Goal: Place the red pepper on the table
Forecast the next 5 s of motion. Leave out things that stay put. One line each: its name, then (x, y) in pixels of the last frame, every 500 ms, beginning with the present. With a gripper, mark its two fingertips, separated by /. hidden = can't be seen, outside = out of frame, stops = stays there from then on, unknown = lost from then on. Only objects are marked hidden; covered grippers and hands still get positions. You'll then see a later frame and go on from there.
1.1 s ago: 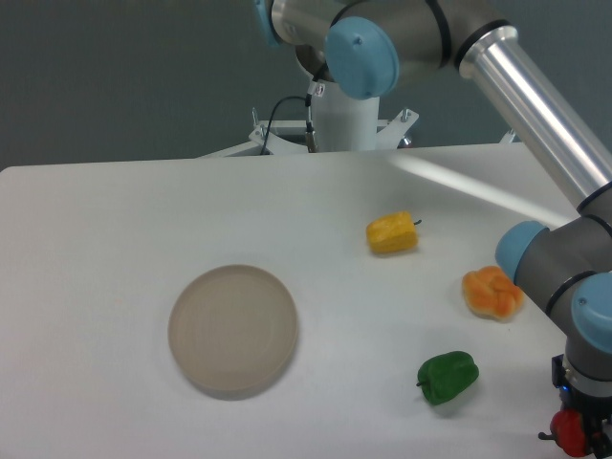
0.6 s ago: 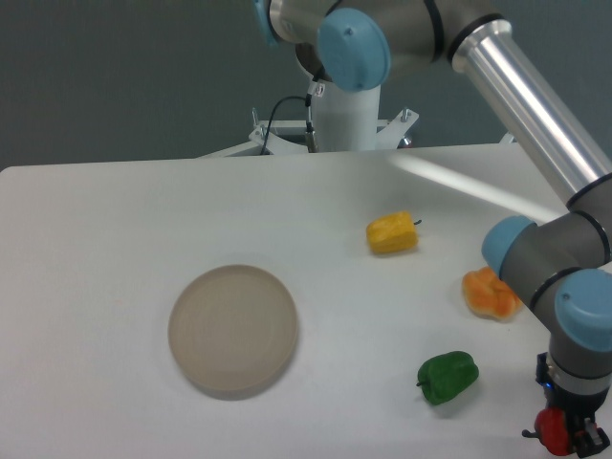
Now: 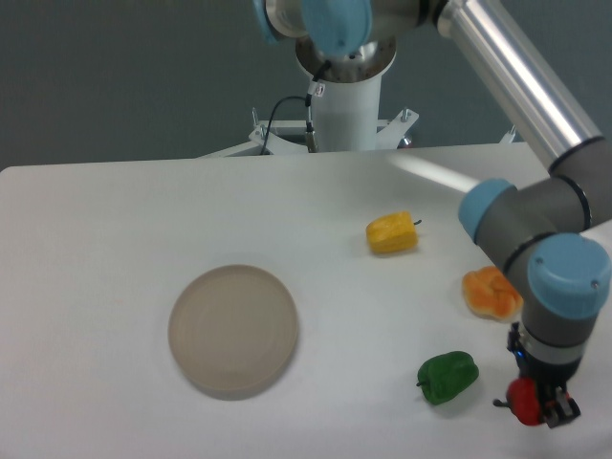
red pepper: (529, 401) (465, 372) (432, 350) (436, 334) (431, 320) (393, 309) (379, 309) (377, 305) stops
gripper: (543, 418)/(525, 382) (480, 386)/(462, 351) (438, 366)/(422, 333) (441, 351)/(427, 318) (452, 332)/(441, 300) (400, 323)/(389, 292) (385, 325)/(375, 295) (382, 321)/(373, 292) stops

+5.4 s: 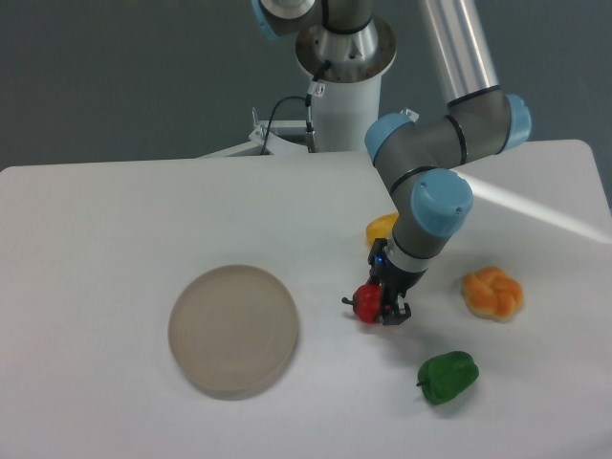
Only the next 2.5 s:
gripper: (379, 319)/(372, 288) (383, 324)/(373, 282) (419, 327)/(404, 281) (475, 342)/(456, 293) (539, 392)/(513, 339) (547, 415)/(520, 360)

